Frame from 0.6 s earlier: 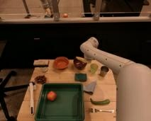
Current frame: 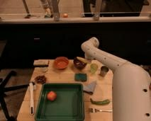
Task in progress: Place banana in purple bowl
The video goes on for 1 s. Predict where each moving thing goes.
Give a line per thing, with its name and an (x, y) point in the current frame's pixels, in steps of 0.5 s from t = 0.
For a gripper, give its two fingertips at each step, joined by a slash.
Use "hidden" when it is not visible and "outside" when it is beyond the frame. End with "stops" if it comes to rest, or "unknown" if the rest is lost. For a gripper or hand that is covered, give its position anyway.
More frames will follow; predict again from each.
robot's right gripper: (88, 62)/(88, 61) (88, 63)/(88, 61) (88, 67)/(89, 57)

